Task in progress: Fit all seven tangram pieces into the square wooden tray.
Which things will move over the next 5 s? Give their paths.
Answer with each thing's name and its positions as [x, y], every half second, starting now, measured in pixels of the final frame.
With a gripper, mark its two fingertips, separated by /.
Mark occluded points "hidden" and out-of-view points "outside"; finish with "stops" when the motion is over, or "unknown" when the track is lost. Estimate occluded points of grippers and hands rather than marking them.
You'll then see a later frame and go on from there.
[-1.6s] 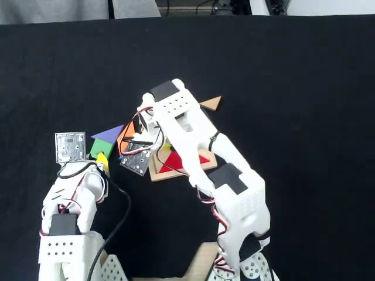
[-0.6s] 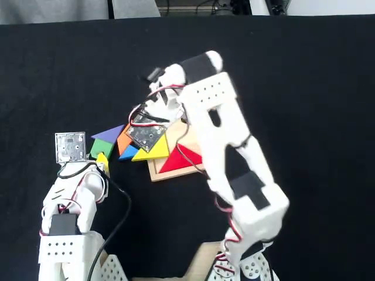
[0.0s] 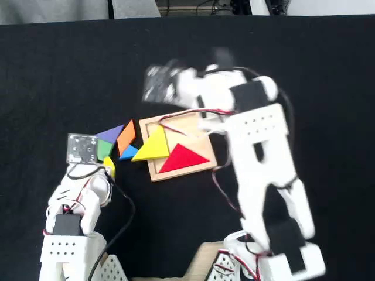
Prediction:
left gripper: [108, 157]/[105, 159] [127, 164]/[123, 165] [146, 170]/[141, 171] [152, 160]/[142, 153] [161, 161]/[150, 148] [166, 161]/[154, 145] [163, 159]/[151, 143] [165, 150]/[149, 138] [166, 155]/[152, 139] [167, 154]/[150, 140] [166, 144]/[146, 136]
right gripper: [209, 124]/[210, 114] [212, 136]/[219, 128] [216, 149]/[227, 143] [221, 150]/[234, 144] [230, 148]/[243, 144] [236, 148]/[248, 145] stops

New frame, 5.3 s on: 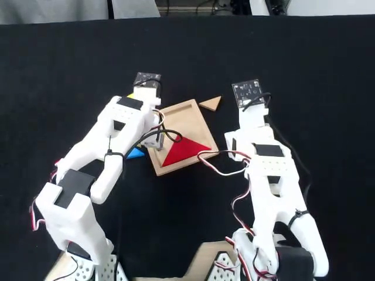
large yellow triangle: [150, 133] [143, 117] [138, 104] [138, 104] [138, 104] [138, 104] [137, 104] [135, 104] [134, 104] [133, 104] [147, 114]
left gripper: [163, 136]/[142, 132] [154, 122]/[131, 118] [145, 107]/[121, 109] [139, 97]/[119, 115] [141, 97]/[123, 114] [144, 96]/[126, 113] [143, 97]/[128, 111] [139, 101]/[129, 109] [139, 102]/[128, 108] [138, 103]/[128, 107] [152, 114]/[142, 114]

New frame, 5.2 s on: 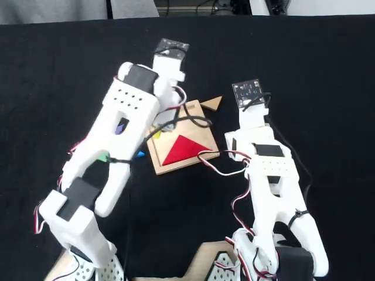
large yellow triangle: [162, 125] [164, 135] [167, 137] [170, 138] [173, 136] [175, 130] stops
left gripper: [166, 125]/[156, 123] [170, 137]/[159, 135] [172, 139]/[162, 137] [176, 141]/[165, 138] [177, 141]/[164, 138] [176, 138]/[160, 134] [187, 136]/[174, 132] [203, 138]/[194, 131] [200, 136]/[193, 130] [193, 133]/[187, 127] [188, 131]/[183, 126]
right gripper: [236, 148]/[248, 145] [239, 148]/[252, 145] [239, 148]/[252, 145] [239, 148]/[252, 145] [239, 148]/[252, 145] [239, 148]/[252, 145] [247, 147]/[260, 146] [266, 145]/[279, 147] [270, 145]/[282, 148] [267, 145]/[280, 147] [267, 145]/[279, 146]

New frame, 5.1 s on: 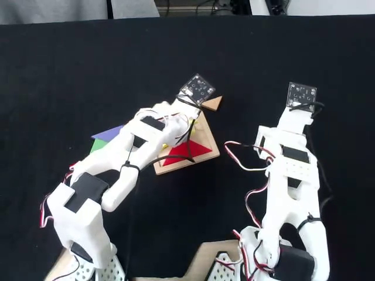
large yellow triangle: [174, 130] [170, 130] [169, 131] [169, 131] [169, 131] [169, 131] [169, 131] [167, 132] [164, 137] [159, 142] [157, 141]
large red triangle: [185, 150] [185, 150] [185, 150] [185, 150] [185, 150] [185, 150] [185, 150] [184, 152] [181, 154] [177, 156] [176, 156]
square wooden tray: [178, 136] [178, 136] [178, 136] [178, 136] [178, 136] [178, 136] [178, 136] [177, 138] [175, 140] [172, 141] [169, 141]
left gripper: [187, 131]/[182, 126] [182, 129]/[177, 124] [146, 118]/[141, 116] [107, 136]/[103, 137] [93, 153]/[88, 154] [89, 158]/[84, 159] [85, 163]/[81, 163] stops
right gripper: [267, 145]/[279, 146] [267, 145]/[279, 146] [253, 145]/[265, 145] [217, 145]/[226, 141] [198, 140]/[203, 134] [195, 133]/[198, 126] [193, 126]/[193, 119] [191, 127]/[191, 120] [187, 128]/[187, 121] [179, 125]/[179, 118] [177, 118]/[177, 112]

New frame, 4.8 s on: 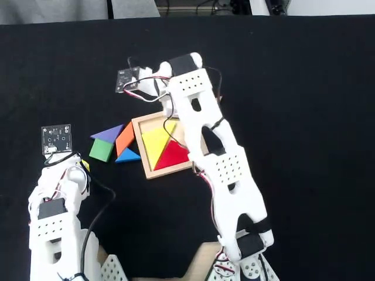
large yellow triangle: [157, 141] [157, 141] [157, 142] [156, 144] [152, 146] [140, 149] [123, 152] [112, 156] stops
large red triangle: [176, 156] [176, 156] [176, 156] [176, 156] [170, 159] [158, 163] [142, 166] [137, 169] stops
square wooden tray: [169, 141] [169, 141] [169, 141] [169, 141] [165, 144] [154, 148] [138, 152] [133, 154] stops
purple triangle: [109, 135] [109, 135] [109, 135] [109, 135] [107, 134] [101, 132] [87, 134] [81, 135] stops
green square: [101, 150] [101, 150] [101, 150] [101, 150] [100, 149] [93, 149] [77, 154] [71, 155] stops
orange parallelogram: [125, 139] [125, 139] [125, 139] [125, 139] [122, 139] [112, 140] [96, 144] [89, 146] stops
small blue triangle: [127, 156] [127, 156] [127, 156] [127, 156] [122, 158] [110, 162] [95, 166] [90, 168] stops
left gripper: [85, 162]/[81, 162] [85, 162]/[81, 162] [85, 162]/[81, 162] [85, 162]/[81, 162] [85, 162]/[81, 162] [85, 162]/[81, 162] [85, 162]/[81, 162] [73, 165]/[68, 165] [64, 168]/[58, 169] [54, 173]/[49, 175] [73, 172]/[65, 174]
right gripper: [175, 118]/[175, 112] [179, 118]/[179, 111] [177, 125]/[177, 119] [175, 133]/[174, 126] [172, 136]/[171, 130] [163, 137]/[162, 131] [140, 138]/[139, 132] [117, 144]/[115, 137] [111, 137]/[110, 130] [134, 105]/[136, 99] [176, 77]/[181, 73]

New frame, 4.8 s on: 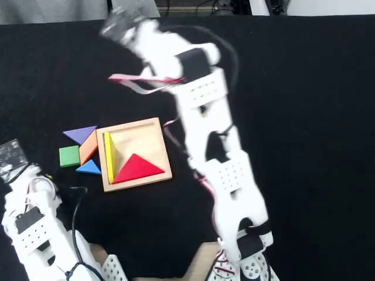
large red triangle: [137, 169] [137, 169] [137, 169] [137, 169] [137, 169] [134, 171] [130, 173] stops
left gripper: [49, 176]/[44, 179] [111, 167]/[97, 166] [122, 157]/[101, 157] [122, 145]/[102, 146] [116, 148]/[102, 149] [114, 150]/[103, 150] [122, 145]/[107, 144] [130, 148]/[112, 143] [129, 154]/[113, 145] [128, 158]/[114, 149] [120, 164]/[106, 155]
right gripper: [151, 83]/[155, 77] [213, 69]/[220, 66] [224, 87]/[231, 83] [224, 88]/[231, 84] [222, 93]/[229, 90] [219, 102]/[226, 99] [216, 105]/[224, 102] [214, 107]/[223, 104] stops

